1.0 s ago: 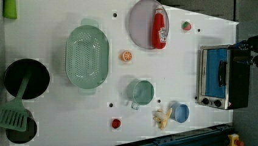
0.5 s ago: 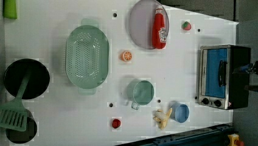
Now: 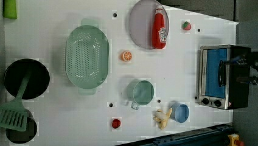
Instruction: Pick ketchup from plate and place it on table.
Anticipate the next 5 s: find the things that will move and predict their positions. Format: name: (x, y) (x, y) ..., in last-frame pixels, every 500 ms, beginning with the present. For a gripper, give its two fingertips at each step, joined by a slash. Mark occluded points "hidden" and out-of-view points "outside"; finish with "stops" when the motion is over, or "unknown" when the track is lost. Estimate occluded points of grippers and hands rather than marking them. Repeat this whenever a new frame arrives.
red ketchup bottle: (159, 29) (159, 29) (159, 29) (159, 29) (159, 29) (159, 29) (159, 28) (166, 28) (180, 30) (229, 38) (208, 56)
black robot gripper: (224, 63)/(236, 80) (199, 55)/(212, 69) (183, 48)/(196, 56) (172, 41)/(185, 47) (163, 36)/(176, 41) (155, 31)/(168, 35) (149, 33)/(162, 35) (157, 33)/(169, 36) (170, 35)/(184, 38) (215, 42)/(231, 47) (196, 59)/(210, 65)

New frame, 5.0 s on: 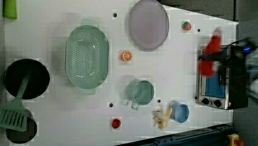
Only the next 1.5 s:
red ketchup bottle: (210, 54) (183, 71) (172, 76) (169, 75)
black robot gripper: (198, 58)/(212, 64) (173, 74)/(186, 77) (165, 77)/(178, 80) (189, 55)/(203, 63)

